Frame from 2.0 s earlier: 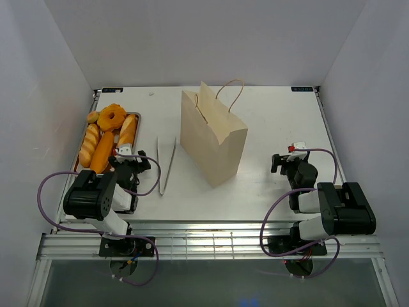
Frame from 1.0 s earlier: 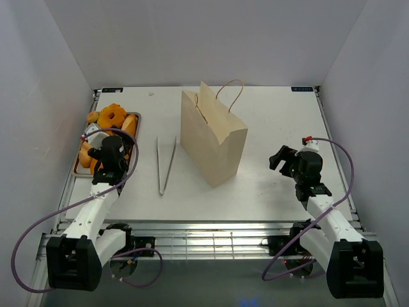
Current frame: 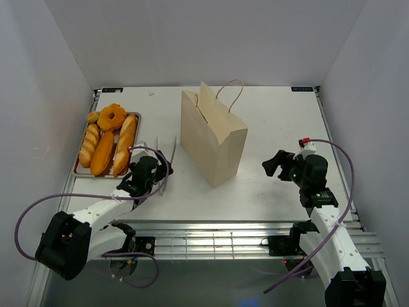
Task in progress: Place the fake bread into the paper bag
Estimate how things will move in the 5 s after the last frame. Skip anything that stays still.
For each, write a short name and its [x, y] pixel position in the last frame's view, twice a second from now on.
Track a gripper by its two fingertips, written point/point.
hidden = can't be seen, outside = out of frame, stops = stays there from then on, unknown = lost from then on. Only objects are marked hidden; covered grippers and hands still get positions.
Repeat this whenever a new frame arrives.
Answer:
metal tongs: [165, 165] [164, 166] [162, 166] [161, 167] [167, 161] [158, 141] [153, 146] [146, 145] [132, 141] [117, 136] [105, 134]
robot's left gripper: [151, 171]/[168, 163] [154, 175]/[171, 168] [157, 168]/[174, 162] [163, 168]/[164, 167] [173, 163]/[173, 163] [161, 143]/[161, 143] [156, 148]/[158, 146] [153, 151]/[158, 147] [143, 153]/[148, 146] [119, 139]/[120, 133] [106, 138]/[105, 131]
robot's right gripper: [264, 162]/[281, 165] [263, 164]/[281, 166] [263, 166]/[281, 168] [264, 165]/[282, 167] [259, 165]/[276, 167] [250, 109]/[268, 109] [228, 116]/[246, 112] [222, 122]/[239, 118] [224, 120]/[234, 118] stops

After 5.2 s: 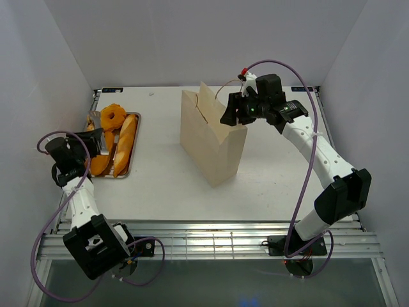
metal tongs: [99, 132] [111, 143] [123, 152] [137, 153] [138, 155] [138, 156] [130, 152] [128, 152] stops
robot's left gripper: [103, 136]/[102, 129] [106, 153]/[109, 145] [125, 154]/[131, 150] [139, 157]/[147, 156] [129, 161]/[138, 162] [134, 158]/[145, 160] [127, 154]/[139, 156] [128, 157]/[140, 159] [126, 158]/[137, 159] [123, 160]/[134, 161] [129, 160]/[130, 161]

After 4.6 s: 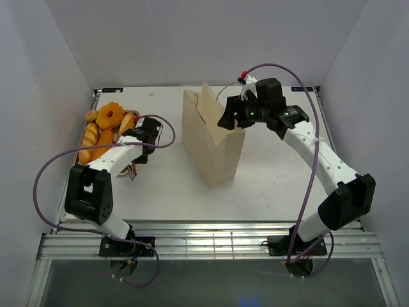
metal tongs: [126, 155] [127, 154] [129, 131] [138, 111] [156, 101] [170, 111] [180, 122] [182, 132] [183, 140] [184, 141] [183, 143]
long baguette: [123, 143] [121, 142] [124, 108] [143, 72] [176, 44] [189, 52] [200, 62] [202, 74] [205, 86] [213, 95] [214, 100]
robot's left gripper: [124, 161]/[133, 162] [129, 159]/[130, 159] [126, 134]/[127, 134] [141, 113]/[143, 113] [157, 106]/[158, 106] [173, 120]/[173, 120] [178, 129]/[178, 129] [186, 140]/[187, 141] [183, 146]/[184, 146] [182, 146]/[185, 148] [181, 148]/[184, 150]
robot's right gripper: [218, 124]/[231, 121] [218, 123]/[231, 120] [222, 123]/[229, 122] [225, 123]/[225, 123] [222, 124]/[223, 124] [222, 124]/[222, 124] [219, 120]/[219, 120] stops

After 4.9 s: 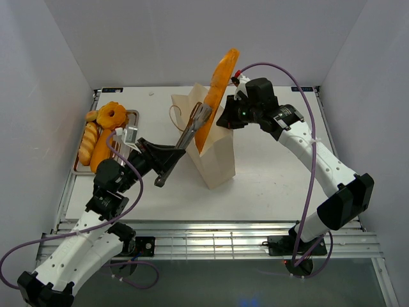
brown paper bag: [207, 136] [208, 135] [208, 134] [209, 133] [217, 131] [224, 131] stops
metal tongs: [183, 143] [179, 146] [178, 145] [176, 143] [144, 118] [143, 129] [146, 140] [124, 150] [117, 153] stops
long baguette: [215, 100] [208, 102] [201, 120] [197, 135] [204, 130] [211, 130] stops
robot's left gripper: [181, 147]/[185, 149] [176, 151]/[179, 153] [177, 150]/[181, 152] [175, 146]/[178, 148] [143, 115]/[145, 116] [145, 133]/[148, 131] [142, 140]/[146, 138] [124, 153]/[127, 149] [118, 149]/[119, 144] [121, 158]/[121, 150] [105, 136]/[109, 131]
robot's right gripper: [217, 123]/[218, 123] [218, 121]/[219, 121] [217, 121]/[217, 121] [218, 122]/[218, 122] [225, 124]/[225, 124] [235, 119]/[235, 119] [238, 120]/[238, 120] [237, 122]/[238, 122] [235, 124]/[236, 124] stops

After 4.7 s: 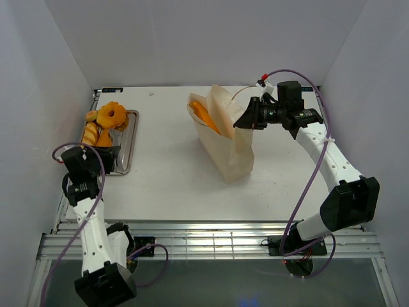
metal tongs: [117, 151] [119, 150] [121, 148] [119, 147] [117, 146] [117, 146] [113, 150] [113, 150] [114, 149] [119, 130] [136, 82]
smooth orange loaf: [102, 150] [102, 150] [102, 150] [101, 150] [101, 150] [101, 150] [102, 150] [101, 150] [102, 148] [113, 120] [152, 59]
robot's left gripper: [118, 153]/[119, 147] [129, 134]/[133, 132] [124, 153]/[132, 153] [121, 152]/[129, 152] [117, 148]/[126, 149] [115, 148]/[127, 149] [112, 151]/[123, 152] [111, 152]/[119, 152] [112, 152]/[118, 153] [114, 132]/[121, 131] [134, 82]/[140, 79]

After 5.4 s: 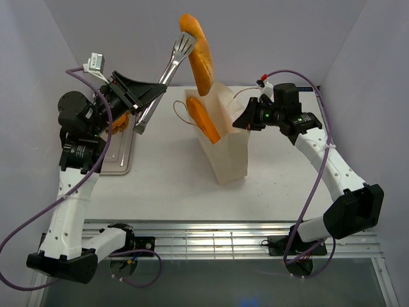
metal tongs: [166, 82] [186, 104] [193, 116] [193, 128] [191, 130] [192, 130] [193, 135] [185, 157] [129, 188] [119, 190] [111, 190]
smooth orange loaf: [199, 54] [218, 86] [224, 100] [224, 112] [221, 115] [219, 117] [223, 140] [228, 145] stops
robot's left gripper: [164, 87]/[165, 84] [186, 109]/[187, 106] [191, 120]/[192, 117] [191, 135]/[193, 133] [189, 135]/[192, 132] [188, 133]/[192, 130] [187, 134]/[192, 130] [189, 132]/[189, 132] [169, 146]/[171, 146] [150, 187]/[158, 178] [133, 187]/[145, 169]

